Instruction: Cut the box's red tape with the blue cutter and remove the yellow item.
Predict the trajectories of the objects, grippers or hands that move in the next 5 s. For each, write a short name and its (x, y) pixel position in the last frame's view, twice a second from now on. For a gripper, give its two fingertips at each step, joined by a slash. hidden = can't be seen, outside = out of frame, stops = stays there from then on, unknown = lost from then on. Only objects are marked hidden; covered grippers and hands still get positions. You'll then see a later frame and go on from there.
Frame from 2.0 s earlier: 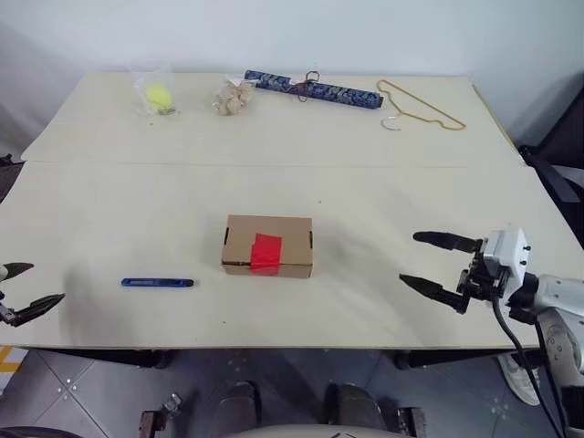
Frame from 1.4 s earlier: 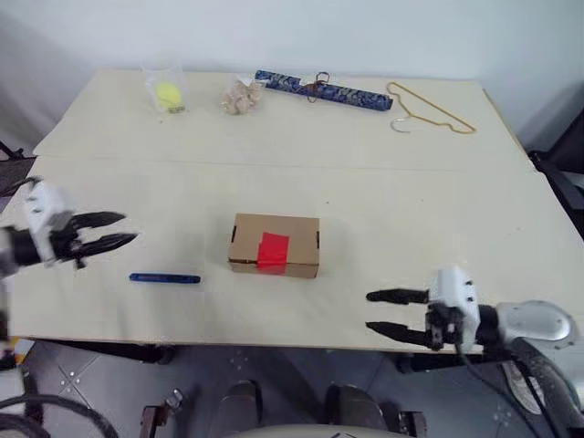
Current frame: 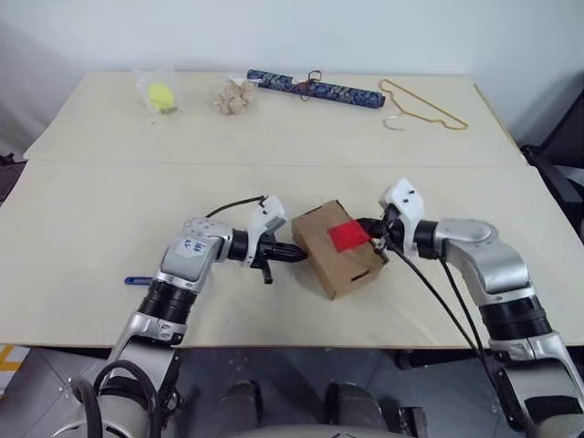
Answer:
cardboard box with red tape: (339, 249) (347, 241) stops
blue cutter: (160, 282) (158, 283) (160, 283) (161, 282) (155, 286) (164, 283) (168, 285) (260, 301) (328, 310) stops
left gripper: (308, 253)/(306, 256) (297, 246)/(296, 250) (117, 225)/(137, 258) (37, 280)/(58, 313) (142, 263)/(145, 302) (156, 277)/(155, 291) (162, 283)/(161, 291) (255, 297)/(253, 305) (320, 308)/(319, 315) stops
right gripper: (355, 223)/(355, 226) (371, 209)/(372, 212) (416, 224)/(408, 266) (391, 261)/(390, 328) (389, 279)/(391, 347) (391, 276)/(389, 341) (387, 280)/(387, 346) (410, 293)/(407, 349) (381, 303)/(381, 308) (361, 311)/(361, 315) (342, 308)/(343, 312)

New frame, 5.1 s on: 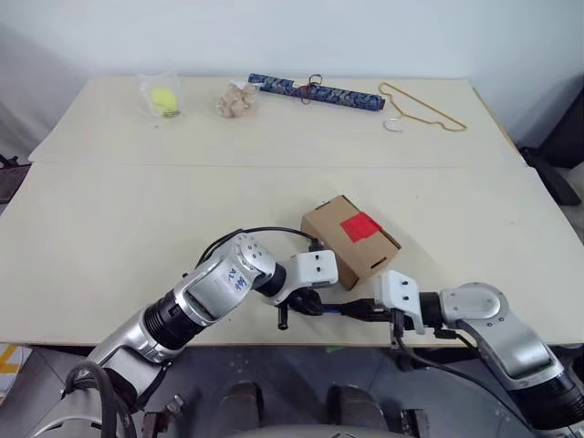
blue cutter: (332, 308) (332, 310) (337, 312) (345, 314) (351, 314) (353, 311) stops
left gripper: (323, 307)/(322, 314) (324, 308)/(322, 315) (328, 308)/(326, 316) (336, 306)/(333, 316) (342, 305)/(338, 315) (344, 305)/(340, 315) (344, 305)/(340, 315) (343, 304)/(340, 314) (344, 302)/(340, 313) (334, 300)/(327, 322) (324, 297)/(314, 331)
right gripper: (339, 308)/(339, 311) (324, 309)/(325, 313) (328, 309)/(329, 314) (334, 308)/(335, 312) (339, 308)/(340, 312) (341, 309)/(342, 313) (338, 308)/(339, 312) (335, 311)/(336, 315) (335, 314)/(336, 318) (342, 313)/(343, 317) (349, 312)/(350, 316)

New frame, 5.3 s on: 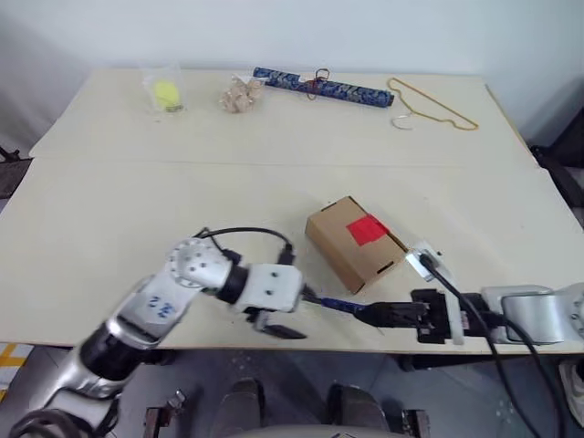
blue cutter: (352, 308) (373, 281) (380, 241) (388, 202) (388, 199) (389, 202) (389, 201) (390, 201) (390, 206) (390, 215) (396, 224)
left gripper: (318, 296)/(307, 337) (305, 280)/(298, 308) (326, 244)/(322, 260) (348, 208)/(346, 212) (346, 210)/(345, 214) (348, 213)/(347, 216) (349, 214)/(348, 217) (349, 214)/(348, 217) (350, 214)/(349, 217) (351, 214)/(350, 218) (353, 216)/(353, 220)
right gripper: (353, 312)/(354, 316) (374, 285)/(375, 289) (380, 246)/(381, 249) (386, 206)/(387, 210) (386, 203)/(387, 206) (387, 207)/(388, 211) (388, 207)/(389, 210) (386, 206)/(387, 209) (388, 211)/(389, 215) (391, 221)/(392, 224) (398, 231)/(399, 235)

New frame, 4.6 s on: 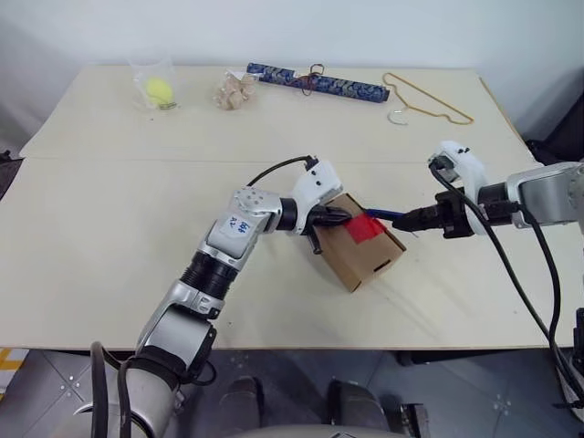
cardboard box with red tape: (355, 242) (354, 245) (357, 248) (360, 251) (360, 253) (359, 252) (360, 254) (357, 253) (352, 252) stops
blue cutter: (391, 216) (398, 226) (404, 235) (410, 243) (414, 251) (408, 245) (424, 268) (455, 222) (477, 187) (454, 232) (449, 241)
left gripper: (351, 214)/(350, 218) (354, 216)/(353, 221) (359, 221)/(358, 226) (362, 223)/(360, 229) (362, 225)/(360, 231) (360, 225)/(359, 231) (363, 227)/(361, 233) (352, 208)/(350, 213) (335, 193)/(334, 198) (290, 238)/(289, 241) (301, 254)/(300, 257)
right gripper: (391, 223)/(392, 226) (400, 234)/(401, 237) (405, 248)/(406, 252) (410, 260)/(411, 264) (412, 271)/(413, 275) (408, 264)/(409, 267) (426, 287)/(427, 290) (454, 243)/(455, 247) (472, 211)/(473, 214) (477, 218)/(463, 232) (396, 228)/(395, 234)

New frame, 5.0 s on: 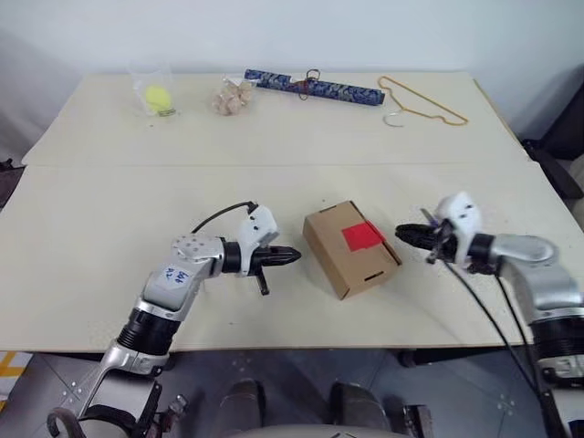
cardboard box with red tape: (351, 250) (338, 253) (329, 254) (327, 254) (327, 254) (327, 254) (328, 255) (331, 255) (332, 255) stops
left gripper: (301, 254)/(300, 257) (301, 255)/(300, 259) (289, 255)/(289, 259) (308, 231)/(307, 235) (322, 236)/(321, 239) (331, 239)/(330, 243) (340, 243)/(339, 246) (349, 245)/(348, 248) stops
right gripper: (396, 228)/(395, 234) (372, 263)/(372, 268) (360, 277)/(360, 281) (364, 247)/(365, 250) (355, 237)/(356, 240) (355, 242)/(356, 245) (354, 246)/(355, 250) (362, 251)/(363, 255) (359, 247)/(360, 251) (360, 250)/(360, 254) (362, 253)/(363, 256)

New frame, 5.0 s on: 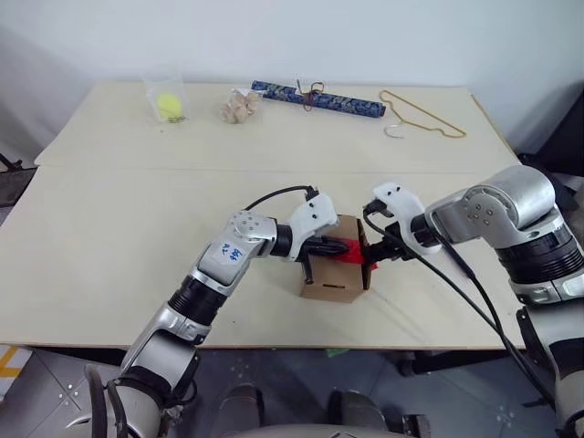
cardboard box with red tape: (336, 258) (337, 258) (339, 260) (343, 260) (350, 258) (359, 257) (367, 256) (373, 250) (373, 251) (375, 251) (381, 251)
blue cutter: (449, 246) (449, 248) (448, 250) (448, 250) (451, 251) (457, 253) stops
left gripper: (349, 246)/(349, 250) (345, 248)/(344, 252) (342, 250)/(341, 254) (341, 251)/(340, 255) (342, 251)/(341, 255) (346, 253)/(345, 256) (348, 249)/(347, 253) (356, 240)/(355, 243) (367, 239)/(366, 242) (374, 239)/(373, 243) (378, 240)/(377, 244)
right gripper: (362, 253)/(363, 256) (364, 254)/(365, 257) (366, 255)/(367, 258) (369, 252)/(370, 256) (374, 250)/(375, 254) (383, 249)/(383, 253) (392, 249)/(393, 253) (399, 247)/(400, 251) (399, 248)/(400, 252) (401, 249)/(402, 253) (407, 250)/(408, 253)

